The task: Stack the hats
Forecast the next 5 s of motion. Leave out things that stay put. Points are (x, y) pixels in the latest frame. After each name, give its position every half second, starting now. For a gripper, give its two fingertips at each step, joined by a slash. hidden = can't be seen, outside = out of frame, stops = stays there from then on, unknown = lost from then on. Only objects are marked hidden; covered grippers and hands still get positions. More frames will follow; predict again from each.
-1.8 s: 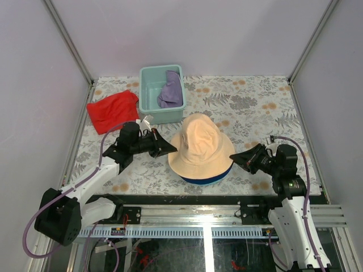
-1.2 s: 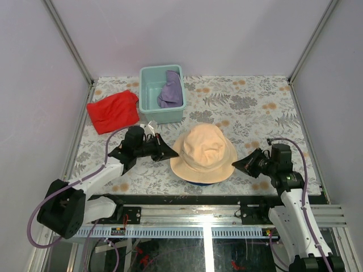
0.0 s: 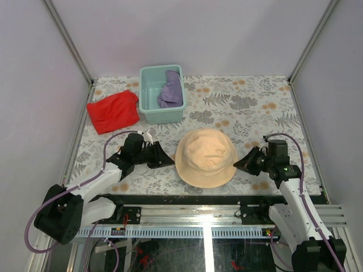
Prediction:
robot's left gripper: (172, 163)/(175, 162) (164, 161)/(168, 159) (178, 132)/(180, 131) (184, 133)/(186, 132) (187, 133)/(188, 133) (186, 139)/(186, 139) (183, 121)/(186, 120) (159, 84)/(167, 80) (157, 97)/(165, 94) (156, 101)/(165, 97) (157, 100)/(164, 97)
robot's right gripper: (235, 165)/(235, 165) (237, 162)/(245, 167) (240, 161)/(246, 166) (238, 160)/(245, 165) (237, 156)/(244, 162) (236, 154)/(243, 160) (236, 154)/(243, 160) (236, 150)/(246, 157) (240, 145)/(251, 153) (242, 143)/(253, 151) (243, 141)/(254, 149)

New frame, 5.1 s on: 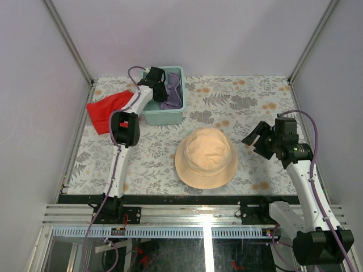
purple bucket hat: (171, 94) (170, 92) (181, 93) (192, 94) (201, 100) (204, 110) (198, 126) (200, 143) (203, 148) stops
robot's left gripper: (160, 99)/(161, 99) (157, 91)/(157, 91) (153, 54)/(153, 54) (176, 61)/(176, 61) (191, 81)/(191, 81) (190, 91)/(190, 91) (190, 106)/(190, 106) (194, 131)/(194, 131) (202, 143)/(202, 143) stops
robot's right gripper: (243, 141)/(254, 149) (244, 137)/(255, 145) (235, 113)/(244, 119) (230, 98)/(236, 102) (221, 102)/(223, 106) (222, 106)/(223, 110) (219, 128)/(221, 132) (221, 142)/(225, 146) (233, 158)/(242, 163) (236, 143)/(245, 148) (228, 139)/(234, 144)

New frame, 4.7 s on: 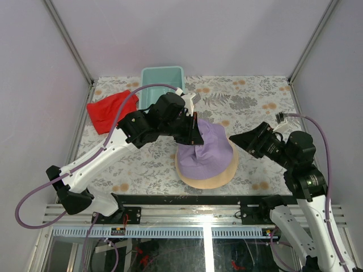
robot's left gripper: (203, 142)/(203, 142) (203, 142)/(203, 142) (204, 141)/(204, 141) (206, 140)/(206, 140) (201, 140)/(205, 140) (165, 131)/(171, 128) (176, 139)/(179, 135) (175, 147)/(178, 141) (177, 149)/(180, 143) (181, 151)/(183, 145) (183, 150)/(183, 150)
robot's right gripper: (230, 136)/(236, 141) (228, 139)/(234, 145) (226, 144)/(231, 149) (225, 148)/(229, 153) (231, 154)/(231, 154) (231, 160)/(231, 160) (230, 156)/(230, 156) stops

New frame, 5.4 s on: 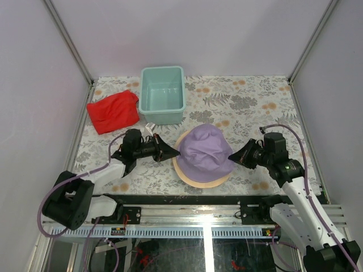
robot's left gripper: (180, 152)/(180, 152) (182, 146)/(182, 146) (177, 136)/(179, 135) (167, 127)/(170, 125) (164, 142)/(166, 138) (167, 146)/(170, 143) (167, 148)/(170, 144) (175, 154)/(177, 150) (175, 161)/(177, 156) (182, 158)/(185, 154) (179, 156)/(179, 156)
robot's right gripper: (230, 158)/(230, 158) (228, 157)/(230, 158) (236, 146)/(243, 150) (233, 124)/(237, 129) (228, 127)/(230, 133) (225, 129)/(225, 132) (224, 138)/(224, 138) (226, 139)/(226, 139) stops

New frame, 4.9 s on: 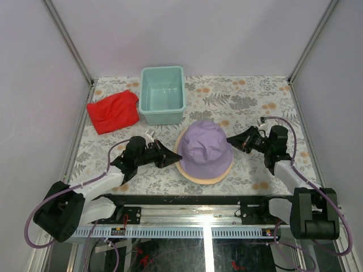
robot's left gripper: (182, 157)/(182, 157) (179, 152)/(179, 152) (177, 149)/(180, 146) (166, 139)/(170, 134) (153, 135)/(160, 129) (144, 130)/(153, 121) (107, 134)/(122, 121) (100, 155)/(117, 143) (105, 158)/(123, 151) (105, 148)/(124, 143) (110, 148)/(129, 145)
robot's right gripper: (226, 140)/(226, 140) (226, 146)/(226, 146) (229, 148)/(231, 149) (235, 152)/(237, 153) (229, 155)/(230, 155) (228, 154)/(229, 154) (242, 134)/(262, 137) (243, 143)/(263, 146) (244, 145)/(264, 148) (248, 144)/(268, 145) (251, 151)/(271, 151)

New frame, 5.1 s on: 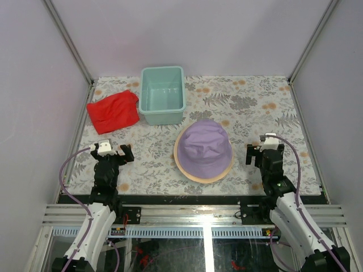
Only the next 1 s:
robot's right gripper: (251, 152)/(271, 152) (256, 147)/(276, 149) (257, 146)/(278, 149)

